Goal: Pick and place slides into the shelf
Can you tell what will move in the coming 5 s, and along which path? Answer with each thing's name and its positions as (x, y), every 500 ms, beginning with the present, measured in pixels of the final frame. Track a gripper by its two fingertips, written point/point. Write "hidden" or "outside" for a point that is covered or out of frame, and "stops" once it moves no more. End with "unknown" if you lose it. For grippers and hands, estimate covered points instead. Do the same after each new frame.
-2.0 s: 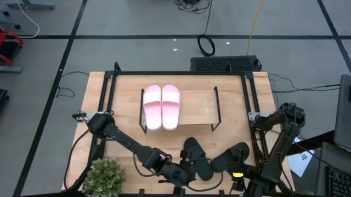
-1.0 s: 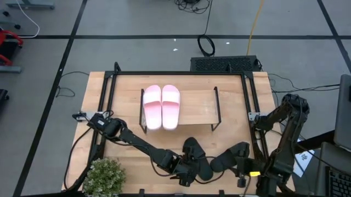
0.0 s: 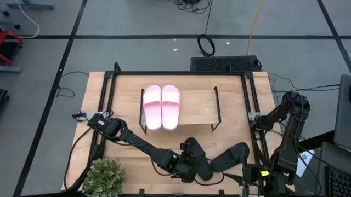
black slide sandal: (198, 159) (197, 158) (195, 155) (194, 154) stops
robot's left gripper: (195, 157)/(195, 162) (194, 155)/(194, 160) (191, 152)/(192, 158) (189, 153)/(190, 154) (189, 155)/(190, 156) (191, 155)/(191, 158) (191, 152)/(192, 159) (192, 151)/(192, 158) (191, 149)/(192, 156) (191, 147)/(192, 154) (191, 146)/(192, 152)

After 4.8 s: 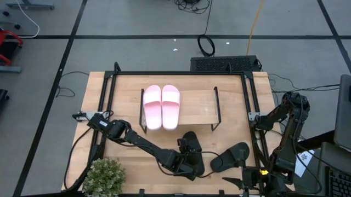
black slide sandal: (193, 153) (192, 152) (192, 152) (193, 156) (193, 154) (193, 141) (193, 120) (193, 110) (193, 108) (192, 107) (191, 106)
robot's left gripper: (191, 148)/(192, 155) (189, 143)/(190, 149) (190, 146)/(190, 146) (192, 150)/(192, 150) (193, 148)/(193, 148) (190, 133)/(190, 133) (191, 108)/(191, 108) (192, 102)/(192, 102) (192, 98)/(192, 98) (189, 94)/(189, 94) (188, 97)/(188, 97)

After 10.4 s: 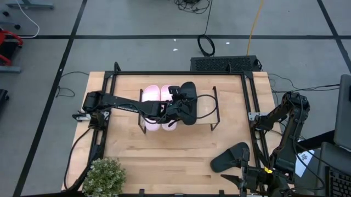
robot's left gripper: (186, 93)/(187, 97) (186, 92)/(187, 97) (186, 92)/(187, 98) (187, 94)/(188, 99) (189, 93)/(190, 99) (183, 97)/(185, 103) (166, 97)/(169, 103) (159, 104)/(162, 110) (154, 103)/(156, 109) stops
robot's right gripper: (221, 175)/(222, 164) (221, 175)/(222, 164) (221, 175)/(222, 165) (221, 175)/(222, 165) (221, 176)/(222, 166) (214, 172)/(214, 163) (207, 171)/(206, 160) (215, 169)/(219, 158) (211, 171)/(216, 162) (205, 191)/(209, 182) outside

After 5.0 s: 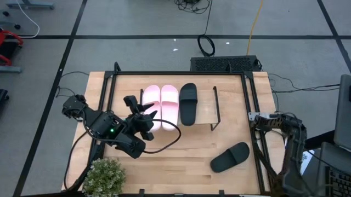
robot's right gripper: outside outside (201, 168)/(203, 162) (270, 186)/(270, 177) (270, 187)/(266, 179) (214, 166)/(210, 158) (208, 157)/(206, 150) (215, 165)/(215, 159) (227, 163)/(230, 159) (227, 165)/(230, 161) (231, 161)/(234, 158)

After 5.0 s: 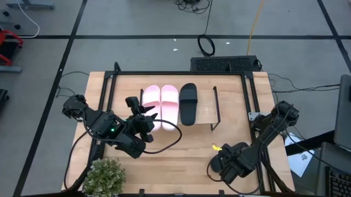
black slide sandal: (230, 157) (230, 157) (232, 156) (234, 155) (235, 154) (235, 154) (236, 153) (236, 151) (235, 150) (235, 154) (233, 161)
robot's right gripper: (231, 161)/(234, 158) (231, 161)/(234, 158) (232, 158)/(235, 155) (235, 158)/(238, 155) (237, 156)/(240, 153) (236, 156)/(239, 153) (240, 154)/(243, 151) (247, 145)/(247, 145) (248, 143)/(248, 143) (241, 146)/(241, 146) (238, 154)/(238, 154)

